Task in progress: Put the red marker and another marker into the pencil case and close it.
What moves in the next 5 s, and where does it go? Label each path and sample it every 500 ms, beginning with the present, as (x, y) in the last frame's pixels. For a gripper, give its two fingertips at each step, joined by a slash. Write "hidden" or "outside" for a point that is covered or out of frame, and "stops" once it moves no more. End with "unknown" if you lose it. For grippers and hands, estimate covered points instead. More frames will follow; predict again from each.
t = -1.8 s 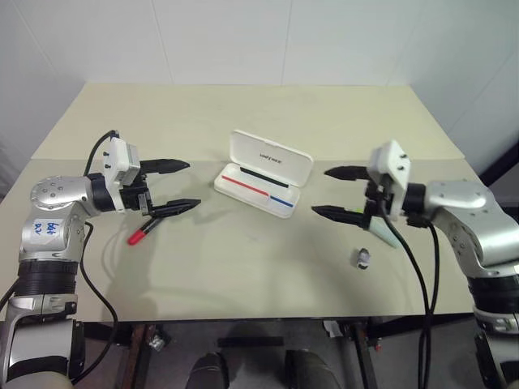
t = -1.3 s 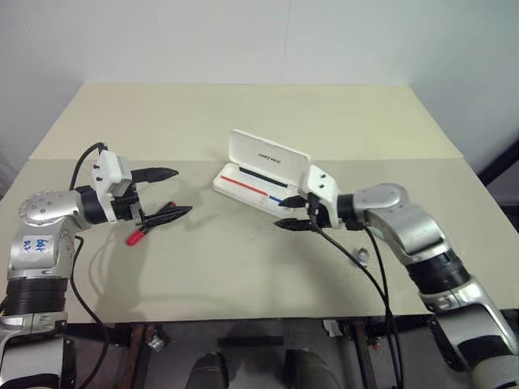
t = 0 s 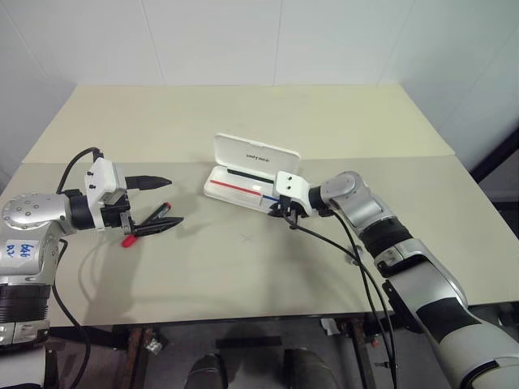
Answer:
white pencil case: (252, 176) (259, 189) (266, 207) (269, 217) (273, 216) stops
red marker: (149, 224) (149, 224) (149, 224) (149, 224) (149, 224) (149, 224) (149, 224) (149, 224) (150, 224) (167, 223) (217, 220)
left gripper: (172, 182)/(184, 219) (176, 177)/(188, 214) (180, 177)/(192, 214) (179, 179)/(192, 215) (165, 185)/(180, 220) (144, 194)/(161, 227) (129, 207)/(151, 231) (140, 214)/(159, 231) (148, 219)/(158, 228) (169, 219)/(173, 227) (219, 215)/(221, 226)
right gripper: (269, 207)/(268, 214) (280, 221)/(278, 228) (293, 239)/(292, 246) (297, 243)/(297, 253) (293, 219)/(292, 243) (289, 189)/(288, 228) (288, 157)/(282, 205) (290, 151)/(280, 201) (293, 151)/(282, 200) (305, 153)/(292, 200) (336, 169)/(324, 213)

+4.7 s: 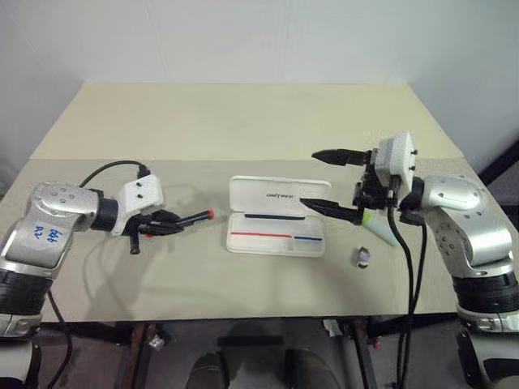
red marker: (178, 224) (242, 218) (272, 217) (271, 225) stops
green-capped marker: (375, 228) (375, 228) (375, 228) (375, 228) (375, 228) (375, 228) (375, 228) (361, 213) (316, 204) (272, 227) (257, 240)
left gripper: (181, 219)/(184, 229) (244, 213)/(245, 224) (272, 211)/(274, 221) (283, 211)/(285, 233) (267, 200)/(267, 230) (238, 190)/(237, 227) (209, 180)/(208, 224) (206, 187)/(202, 231) (195, 196)/(192, 238) (191, 202)/(190, 243) (192, 206)/(192, 246)
right gripper: (311, 155)/(299, 200) (353, 178)/(341, 221) (356, 181)/(340, 224) (354, 179)/(337, 220) (363, 190)/(347, 224) (374, 208)/(361, 231) (385, 225)/(374, 237) (369, 210)/(360, 223) (324, 200)/(319, 217) (276, 218)/(277, 236) (253, 227)/(260, 248)

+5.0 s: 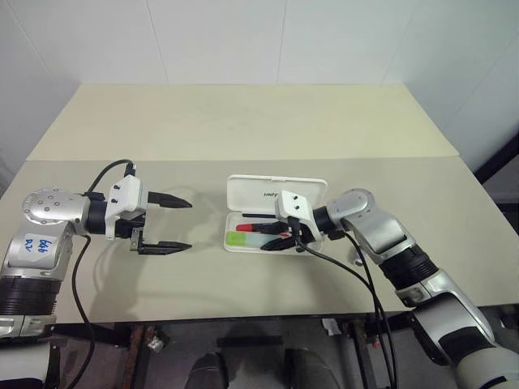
small gray eraser: (362, 258) (362, 258) (362, 258) (362, 258) (362, 258) (363, 254) (367, 248) (360, 233) (307, 236) (304, 242) (302, 239)
left gripper: (192, 206)/(192, 246) (191, 206)/(192, 246) (193, 205)/(193, 246) (217, 215)/(213, 255) (230, 217)/(226, 257) (232, 219)/(228, 259) (229, 218)/(226, 259) (225, 217)/(223, 257) (219, 215)/(218, 255) (216, 218)/(216, 259) (214, 215)/(215, 256)
right gripper: (253, 227)/(260, 248) (252, 226)/(259, 248) (251, 215)/(254, 247) (306, 216)/(297, 247) (371, 225)/(341, 237) (374, 249)/(349, 254) (370, 243)/(358, 248) (358, 229)/(355, 235) (301, 233)/(306, 241) (302, 237)/(301, 248) (299, 225)/(303, 256)

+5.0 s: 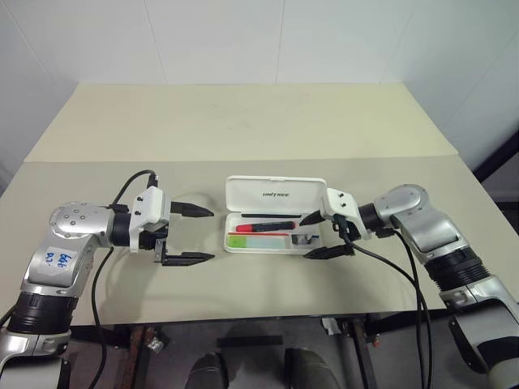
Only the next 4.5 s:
white pencil case: (277, 216) (277, 216) (277, 216) (277, 216) (277, 216) (281, 218) (281, 232) stops
left gripper: (214, 215)/(215, 256) (210, 207)/(212, 248) (197, 196)/(199, 228) (194, 196)/(194, 199) (213, 177)/(213, 181) (239, 179)/(239, 183) (252, 215)/(252, 219) (267, 233)/(267, 236) (260, 215)/(260, 218) (200, 187)/(212, 217)
right gripper: (299, 224)/(303, 256) (308, 201)/(309, 240) (338, 192)/(334, 232) (342, 185)/(336, 224) (340, 181)/(332, 220) (337, 182)/(328, 220) (337, 183)/(327, 221) (336, 188)/(323, 224) (335, 186)/(321, 222) (342, 186)/(327, 220)

